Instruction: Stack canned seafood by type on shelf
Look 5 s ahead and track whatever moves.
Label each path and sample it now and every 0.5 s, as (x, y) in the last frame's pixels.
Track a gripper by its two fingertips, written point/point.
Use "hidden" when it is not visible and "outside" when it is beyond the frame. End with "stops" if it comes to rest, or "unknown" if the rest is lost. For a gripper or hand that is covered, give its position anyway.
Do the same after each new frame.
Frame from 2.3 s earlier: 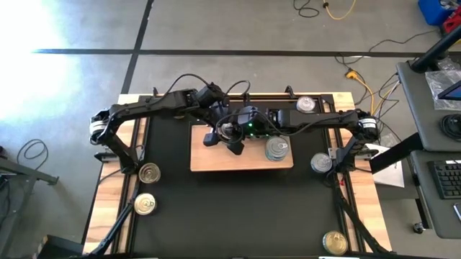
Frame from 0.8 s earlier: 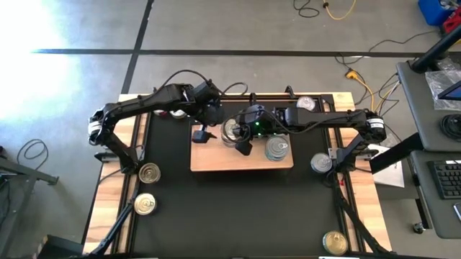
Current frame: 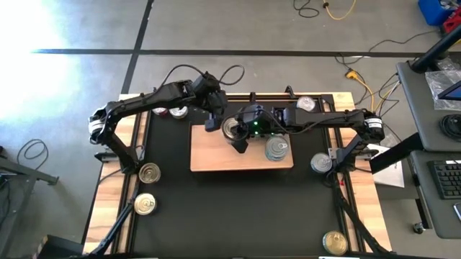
left gripper: (221, 130)/(225, 112) (216, 128)/(221, 112) (221, 130)/(225, 114) (222, 132)/(226, 116) (221, 134)/(225, 118) (221, 133)/(223, 118) (218, 134)/(220, 121) (218, 131)/(221, 120) (218, 131)/(221, 120) (214, 131)/(216, 120) (210, 129)/(210, 121)
right gripper: (228, 140)/(231, 119) (229, 140)/(232, 119) (234, 141)/(236, 120) (238, 141)/(239, 122) (240, 138)/(242, 125) (241, 135)/(243, 125) (242, 134)/(243, 124) (241, 135)/(242, 126) (239, 135)/(240, 127) (237, 135)/(238, 126) (234, 135)/(235, 126)

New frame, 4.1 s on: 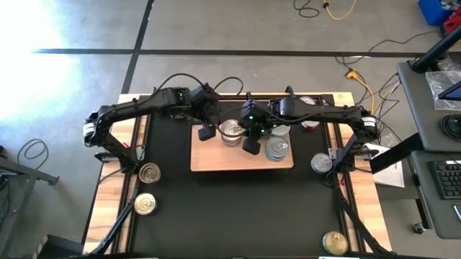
left gripper: (218, 132)/(220, 120) (213, 130)/(215, 120) (209, 129)/(209, 121) (205, 128)/(204, 121) (207, 128)/(204, 114) (210, 129)/(205, 108) (211, 139)/(205, 117) (213, 150)/(206, 126) (213, 177)/(211, 147) (216, 203)/(221, 167) (228, 189)/(226, 157)
right gripper: (239, 135)/(240, 127) (236, 135)/(237, 126) (233, 135)/(234, 126) (230, 135)/(231, 125) (232, 134)/(233, 124) (233, 132)/(235, 122) (251, 157)/(257, 139) (268, 181)/(279, 157) (285, 206)/(295, 179) (294, 215)/(304, 192) (293, 195)/(310, 180)

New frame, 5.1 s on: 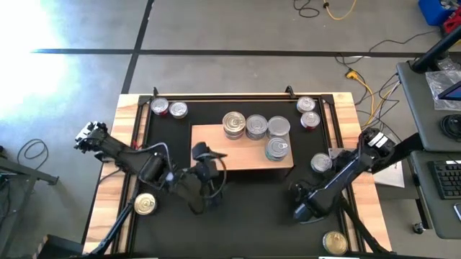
silver pull-tab can: (321, 163) (321, 163) (321, 163) (315, 171) (306, 183) (299, 194) (290, 209) (290, 209) (283, 212) (282, 212) (277, 214)
left gripper: (230, 186)/(228, 155) (233, 182)/(228, 153) (236, 178)/(229, 150) (238, 180)/(230, 153) (230, 189)/(230, 162) (218, 207)/(221, 179) (208, 229)/(207, 203) (212, 242)/(210, 219) (205, 243)/(207, 219) (213, 245)/(214, 222) (219, 237)/(219, 214)
right gripper: (293, 191)/(311, 178) (301, 181)/(319, 171) (308, 171)/(327, 164) (305, 174)/(324, 168) (295, 185)/(315, 177) (292, 199)/(306, 186) (290, 219)/(292, 199) (288, 219)/(293, 199) (281, 222)/(286, 202) (279, 222)/(285, 202) (273, 223)/(281, 204)

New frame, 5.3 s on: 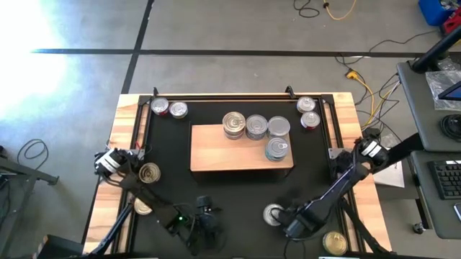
silver pull-tab can: (274, 214) (267, 214) (266, 214) (264, 215) (261, 216) (265, 219) (268, 222) (261, 218) (244, 208) (226, 198) (214, 181)
left gripper: (223, 233)/(223, 209) (235, 227)/(235, 205) (242, 226)/(242, 204) (250, 227)/(250, 205) (259, 229)/(260, 206) (265, 231)/(266, 208) (269, 232)/(269, 212) (263, 229)/(263, 208) (246, 219)/(246, 197) (228, 209)/(229, 186) (216, 193)/(217, 169)
right gripper: (270, 224)/(278, 204) (263, 224)/(271, 205) (262, 224)/(270, 205) (261, 224)/(268, 206) (259, 225)/(266, 206) (261, 229)/(268, 210) (262, 232)/(271, 210) (259, 233)/(268, 206) (256, 229)/(262, 203) (253, 225)/(256, 201) (241, 213)/(242, 191)

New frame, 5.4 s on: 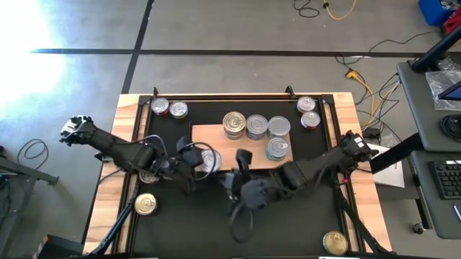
left gripper: (213, 173)/(212, 150) (212, 165)/(210, 142) (212, 167)/(210, 145) (217, 169)/(218, 147) (217, 168)/(217, 146) (217, 167)/(217, 145) (217, 167)/(217, 145) (217, 167)/(217, 146) (218, 168)/(219, 147) (220, 168)/(221, 147) (221, 168)/(223, 147)
right gripper: (223, 193)/(222, 174) (208, 170)/(209, 156) (205, 170)/(205, 158) (204, 169)/(205, 158) (203, 167)/(204, 156) (204, 166)/(204, 155) (206, 165)/(206, 154) stops

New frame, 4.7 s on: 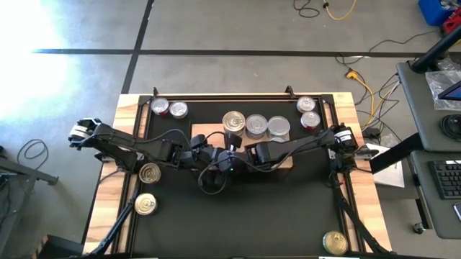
left gripper: (221, 168)/(222, 147) (221, 169)/(223, 147) (222, 169)/(225, 147) (224, 167)/(228, 146) (225, 167)/(228, 144) (224, 167)/(227, 144) (222, 170)/(225, 142) (216, 170)/(218, 142) (210, 170)/(209, 142) (213, 164)/(209, 145) (219, 163)/(212, 152)
right gripper: (208, 165)/(209, 155) (210, 167)/(211, 156) (213, 170)/(214, 159) (219, 167)/(220, 155) (222, 162)/(223, 150) (222, 160)/(223, 148) (222, 160)/(223, 148) (222, 159)/(223, 147) (223, 158)/(223, 146) (222, 146)/(225, 139) (228, 134)/(230, 129)

